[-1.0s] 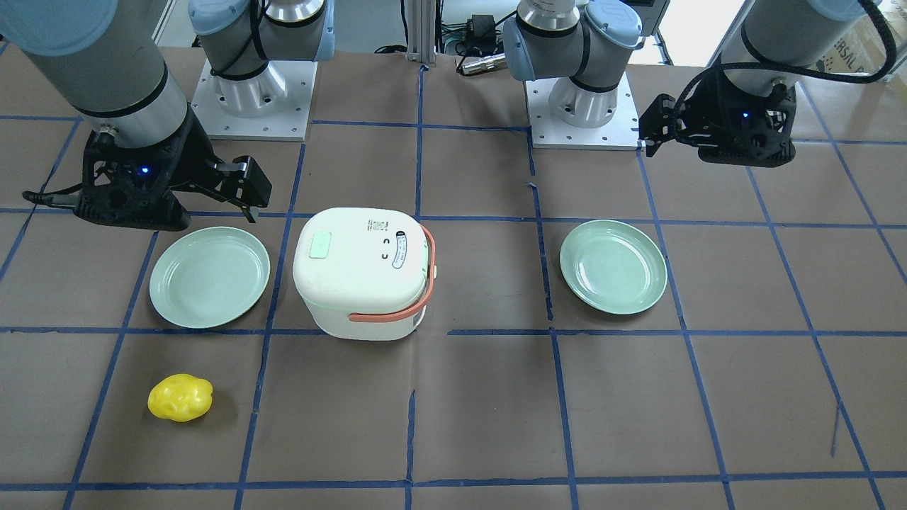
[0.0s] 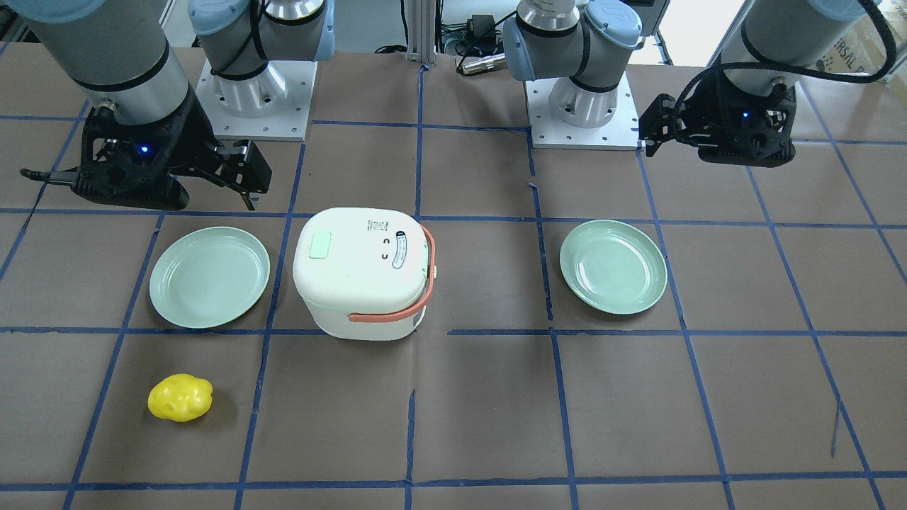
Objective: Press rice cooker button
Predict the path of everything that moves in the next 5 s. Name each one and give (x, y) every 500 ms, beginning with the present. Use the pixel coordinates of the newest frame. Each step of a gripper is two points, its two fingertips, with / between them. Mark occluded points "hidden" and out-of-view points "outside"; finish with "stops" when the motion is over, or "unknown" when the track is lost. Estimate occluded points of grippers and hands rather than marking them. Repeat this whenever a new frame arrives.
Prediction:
white rice cooker lid: (361, 252) (361, 252) (361, 252) (361, 252) (361, 252) (361, 252) (361, 252) (361, 247) (368, 237) (389, 227) (411, 217)
robot's right gripper: (252, 204)/(177, 199) (263, 204)/(189, 199) (286, 215)/(211, 210) (330, 224)/(292, 224) (317, 236)/(316, 236) (317, 241)/(317, 241) (318, 244)/(318, 244) (317, 247)/(317, 247) (287, 234)/(260, 231) (230, 209)/(149, 202) (222, 213)/(143, 206)

